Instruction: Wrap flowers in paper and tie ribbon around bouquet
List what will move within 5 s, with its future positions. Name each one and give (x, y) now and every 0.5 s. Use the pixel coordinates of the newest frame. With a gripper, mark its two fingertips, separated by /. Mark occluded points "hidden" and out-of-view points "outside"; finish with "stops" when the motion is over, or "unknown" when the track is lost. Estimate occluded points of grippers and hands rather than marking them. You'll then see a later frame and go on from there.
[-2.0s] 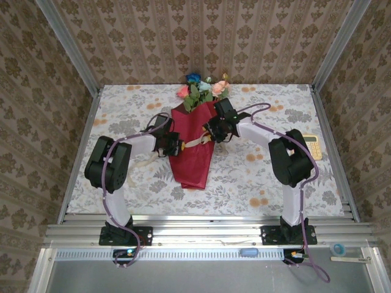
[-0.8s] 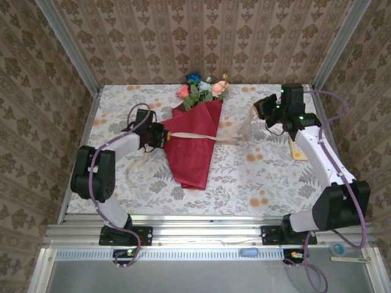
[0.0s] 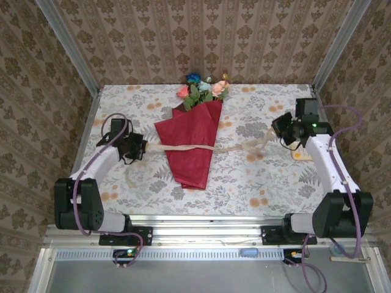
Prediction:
flower bouquet in red paper: (193, 131) (193, 131) (193, 131) (193, 131) (194, 131) (192, 131) (191, 131) (192, 130) (192, 130) (193, 125) (198, 120)
cream ribbon: (195, 148) (206, 151) (219, 155) (215, 155) (208, 157) (205, 157) (204, 158) (204, 158) (204, 159) (202, 174) (201, 173)
robot's left gripper: (147, 145)/(147, 145) (145, 159)/(145, 159) (139, 168)/(143, 159) (167, 160)/(169, 150) (179, 160)/(180, 153) (177, 161)/(179, 154) (169, 172)/(170, 161) (186, 167)/(187, 155) (189, 159)/(189, 159) (182, 177)/(182, 177) (172, 175)/(172, 174)
robot's right gripper: (274, 127)/(274, 128) (271, 138)/(279, 146) (222, 134)/(230, 139) (209, 137)/(216, 143) (200, 147)/(207, 153) (196, 150)/(199, 153) (198, 153)/(198, 153) (198, 154)/(198, 154) (197, 153)/(198, 154) (197, 146)/(197, 147) (204, 133)/(205, 133)

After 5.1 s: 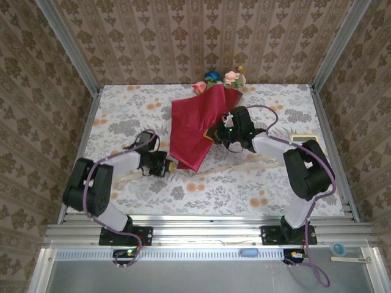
flower bouquet in red paper: (199, 119) (195, 129) (190, 139) (189, 143) (191, 146) stops
cream ribbon: (200, 172) (197, 167) (194, 162) (193, 161) (192, 160) (191, 155) (200, 149) (205, 148) (211, 146) (215, 146) (215, 146)
robot's left gripper: (172, 167)/(172, 167) (169, 152)/(171, 143) (138, 157)/(141, 145) (122, 172)/(128, 160) (127, 166)/(127, 166) (119, 129)/(119, 129) (197, 116)/(197, 116) (224, 123)/(233, 118) (202, 125)/(210, 117) (179, 143)/(185, 134) (176, 143)/(182, 135)
robot's right gripper: (205, 135)/(205, 135) (203, 159)/(203, 159) (195, 161)/(195, 161) (195, 167)/(196, 167) (199, 170)/(207, 173) (208, 170)/(217, 172) (204, 162)/(213, 165) (208, 167)/(215, 169) (210, 161)/(218, 164) (250, 156)/(257, 160) (262, 163)/(272, 168)

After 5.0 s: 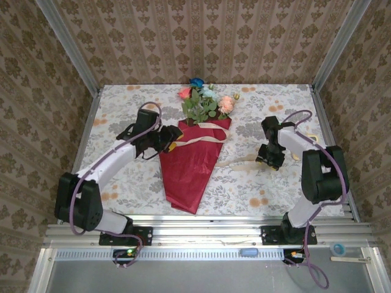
cream ribbon: (215, 146) (215, 146) (215, 146) (215, 146) (212, 145) (206, 144) (202, 144) (202, 142) (203, 141) stops
robot's left gripper: (176, 143)/(182, 135) (166, 147)/(172, 139) (164, 152)/(170, 145) (170, 152)/(174, 144) (167, 157)/(171, 147) (172, 149)/(174, 140) (173, 143)/(173, 143) (175, 142)/(175, 142) (175, 143)/(176, 143) (177, 144)/(177, 143) (177, 146)/(177, 146)
robot's right gripper: (262, 163)/(271, 168) (265, 162)/(274, 167) (265, 158)/(273, 164) (269, 163)/(269, 164) (240, 157)/(241, 157) (218, 145)/(218, 145) (202, 137)/(203, 137) (186, 119)/(186, 120) (187, 112)/(187, 112) (194, 115)/(194, 116) (205, 110)/(205, 111)

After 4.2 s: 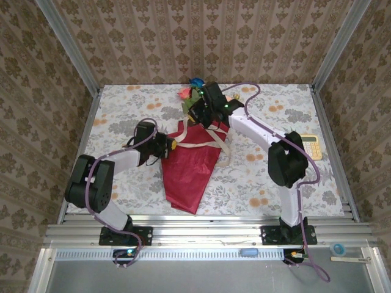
robot's left gripper: (176, 142)/(176, 142) (177, 145)/(177, 145) (177, 146)/(177, 145) (178, 143)/(178, 142) (180, 141)/(180, 141) (175, 141)/(180, 133) (183, 158)/(192, 157) (183, 159)/(189, 159) (185, 159)/(185, 159) (183, 157)/(183, 157) (183, 157)/(183, 157)
robot's right gripper: (191, 115)/(191, 115) (197, 114)/(197, 115) (201, 115)/(201, 115) (198, 133)/(198, 133) (189, 142)/(191, 143) (206, 126)/(215, 131) (233, 128)/(241, 132) (229, 130)/(237, 135) (228, 131)/(235, 135) (226, 139)/(232, 142) (229, 140)/(235, 143)

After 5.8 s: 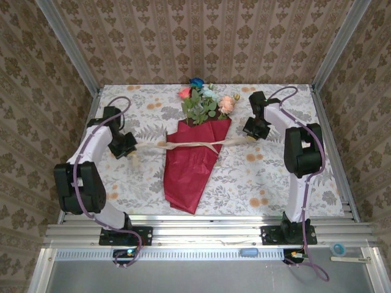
cream ribbon: (191, 146) (190, 148) (189, 149) (190, 149) (191, 149) (191, 151) (196, 153) (199, 153) (201, 152) stops
robot's left gripper: (133, 152)/(133, 152) (120, 158)/(120, 157) (132, 157)/(140, 146) (166, 156)/(167, 143) (171, 156)/(172, 151) (163, 151)/(163, 151) (150, 154)/(150, 154) (160, 161)/(162, 149) (172, 160)/(173, 154) (179, 155)/(179, 155) (180, 154)/(180, 154)
robot's right gripper: (252, 137)/(253, 137) (261, 139)/(261, 139) (261, 142)/(262, 142) (262, 144)/(262, 144) (261, 144)/(262, 145) (269, 141)/(269, 142) (286, 142)/(286, 142) (286, 141)/(286, 141) (286, 142)/(286, 142) (270, 139)/(277, 145) (227, 146)/(231, 154)

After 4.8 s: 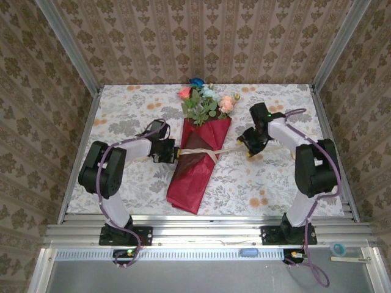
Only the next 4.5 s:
flower bouquet in red paper: (198, 146) (198, 146) (198, 146) (202, 142) (207, 138) (209, 134) (212, 130) (213, 129) (213, 131) (215, 135)
robot's left gripper: (179, 154)/(179, 154) (180, 154)/(180, 154) (180, 155)/(180, 155) (174, 150)/(174, 150) (163, 143)/(163, 143) (158, 141)/(158, 141) (156, 144)/(156, 144) (154, 143)/(154, 143) (151, 144)/(151, 144) (159, 140)/(159, 140)
robot's right gripper: (241, 144)/(247, 153) (225, 149)/(227, 157) (220, 150)/(222, 155) (228, 152)/(228, 153) (249, 158)/(249, 158) (262, 156)/(262, 157) (270, 157)/(270, 157) (271, 158)/(272, 158) (271, 160)/(271, 160) (270, 164)/(271, 164)

